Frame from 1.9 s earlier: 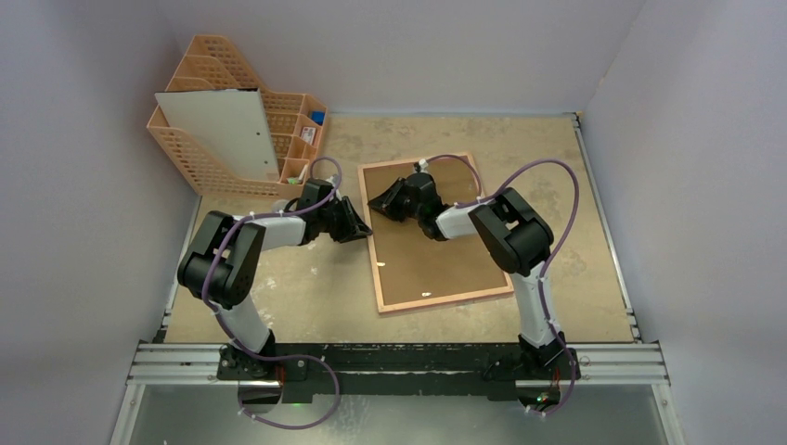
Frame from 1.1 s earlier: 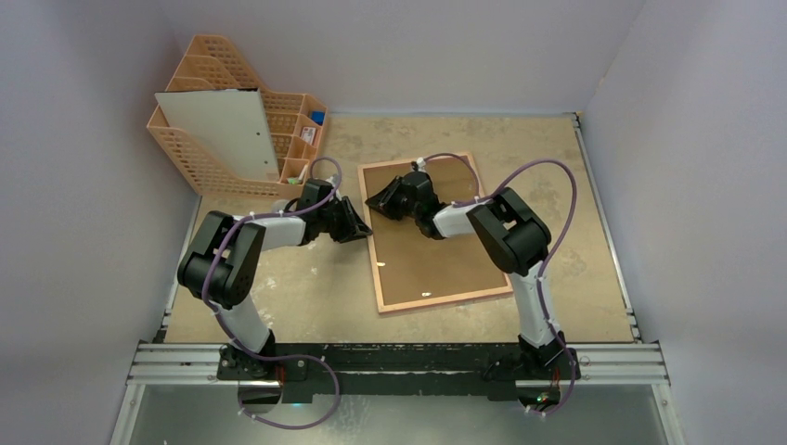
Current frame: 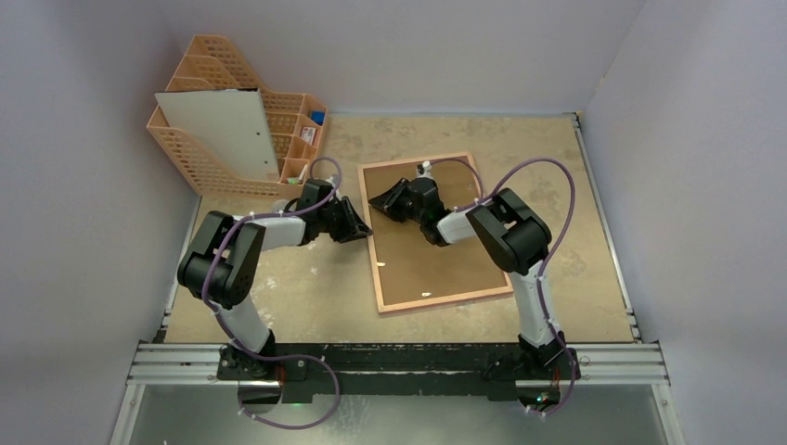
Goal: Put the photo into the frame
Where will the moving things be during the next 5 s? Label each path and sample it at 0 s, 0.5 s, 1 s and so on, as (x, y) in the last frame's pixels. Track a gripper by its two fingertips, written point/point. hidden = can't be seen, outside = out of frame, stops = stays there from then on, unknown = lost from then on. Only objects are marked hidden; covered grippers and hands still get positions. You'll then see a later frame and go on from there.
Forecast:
robot's right gripper: (372, 201)/(374, 203) (370, 200)/(372, 202) (367, 199)/(370, 201) (382, 197)/(386, 200) (414, 180)/(418, 184) (418, 169)/(422, 173) (418, 166)/(422, 170) (418, 161)/(421, 165) (419, 162)/(424, 166) (462, 135)/(473, 141) (435, 155)/(456, 153)

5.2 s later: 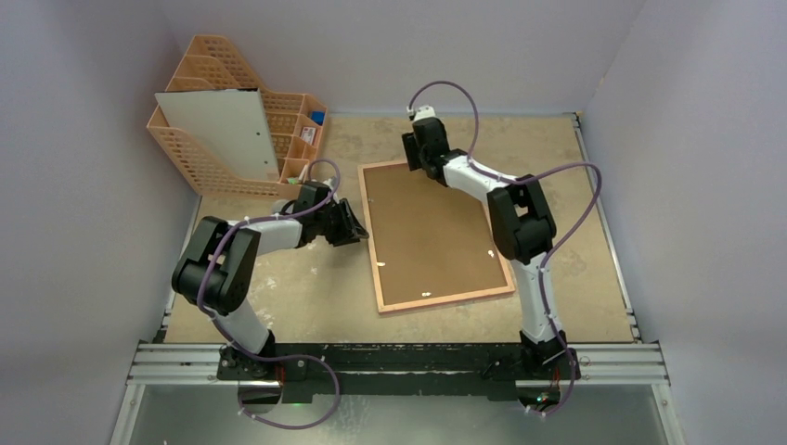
robot's right gripper: (418, 157)/(438, 152) (421, 161)/(439, 152) (415, 163)/(432, 153) (414, 163)/(429, 154) (419, 161)/(429, 155) (421, 161)/(429, 156) (422, 161)/(428, 158) (421, 160)/(430, 156) (458, 140)/(480, 142) (467, 181)/(489, 187) (468, 181)/(489, 186)

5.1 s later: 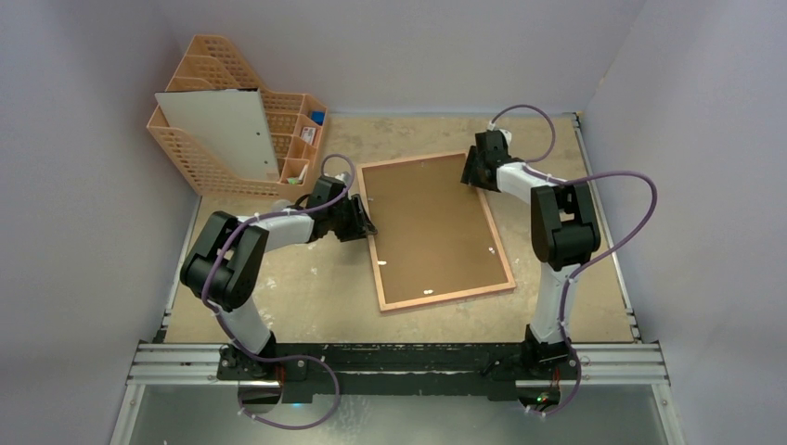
robot's left gripper: (364, 236)/(374, 232) (364, 236)/(373, 232) (366, 235)/(373, 232) (364, 236)/(374, 231) (363, 238)/(376, 233) (368, 235)/(380, 230) (360, 216)/(373, 210) (343, 221)/(365, 214) (344, 249)/(362, 243) (348, 253)/(358, 250) (349, 253)/(357, 250)
robot's right gripper: (469, 180)/(488, 185) (471, 182)/(480, 184) (473, 182)/(479, 183) (474, 175)/(492, 181) (479, 215)/(503, 224) (474, 225)/(493, 233) (461, 230)/(483, 236) (465, 236)/(489, 244) (470, 257)/(486, 262) (475, 258)/(485, 262) (480, 258)/(486, 260)

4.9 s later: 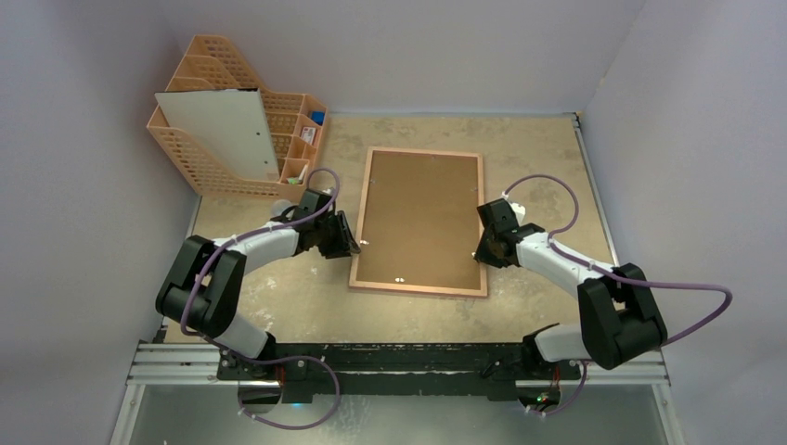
robot's right gripper: (480, 258)/(485, 260) (478, 255)/(488, 259) (469, 247)/(484, 252) (473, 250)/(482, 252) (476, 245)/(481, 247) (470, 229)/(488, 237) (433, 239)/(445, 240) (402, 267)/(407, 266) (394, 269)/(398, 268) (393, 274)/(396, 273) (389, 279)/(392, 278)

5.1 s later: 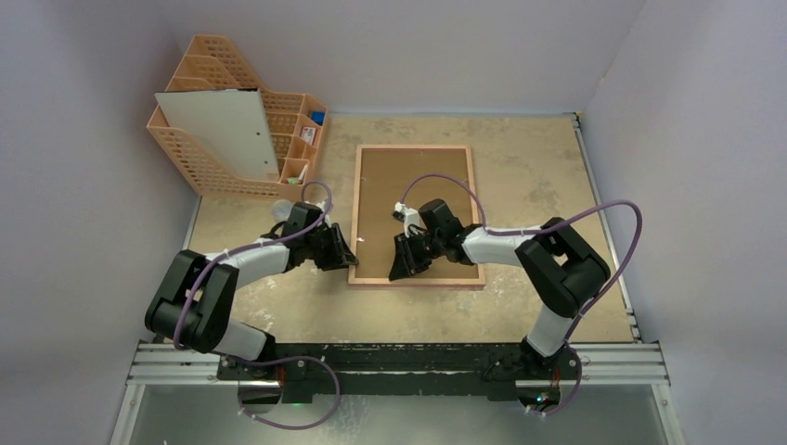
wooden picture frame: (416, 211) (416, 211) (416, 211) (419, 210) (425, 210) (429, 211) (435, 217) (441, 221) stops
robot's left gripper: (350, 264)/(356, 262) (347, 264)/(357, 260) (342, 252)/(360, 244) (353, 236)/(370, 230) (360, 215)/(377, 210) (370, 189)/(384, 186) (372, 195)/(387, 192) (364, 204)/(384, 201) (336, 232)/(354, 227) (351, 250)/(360, 245) (353, 249)/(361, 245)
robot's right gripper: (389, 279)/(392, 277) (408, 236)/(417, 235) (472, 219)/(497, 228) (462, 231)/(478, 236) (462, 246)/(473, 251) (434, 272)/(444, 277) (440, 275)/(453, 281) (453, 245)/(472, 252) (394, 221)/(403, 222) (367, 241)/(372, 241) (366, 244)/(370, 244)

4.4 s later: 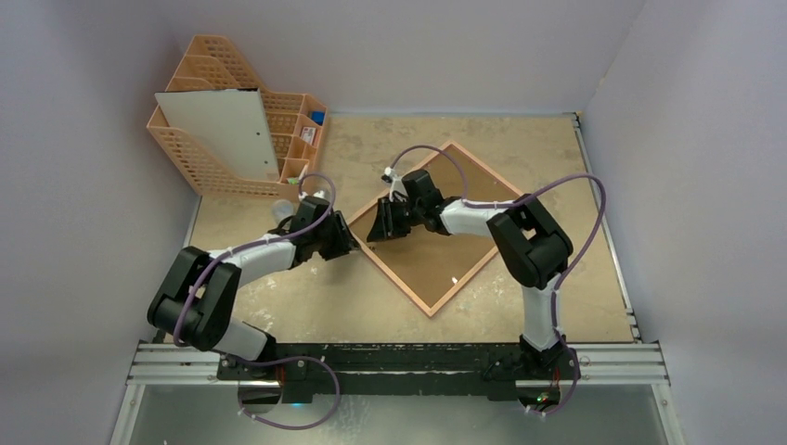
robot's left gripper: (349, 250)/(359, 245) (353, 249)/(361, 245) (354, 248)/(361, 244) (354, 248)/(362, 244) (352, 248)/(361, 243) (352, 205)/(371, 201) (372, 179)/(391, 181) (383, 195)/(393, 196) (378, 216)/(384, 216) (367, 245)/(373, 243) (338, 238)/(347, 234)
robot's right gripper: (369, 238)/(374, 238) (366, 243)/(369, 243) (366, 247)/(370, 246) (367, 249)/(372, 248) (367, 231)/(376, 230) (436, 206)/(460, 216) (473, 225)/(498, 244) (472, 243)/(492, 259) (484, 223)/(503, 237) (491, 189)/(514, 204) (398, 198)/(421, 201)

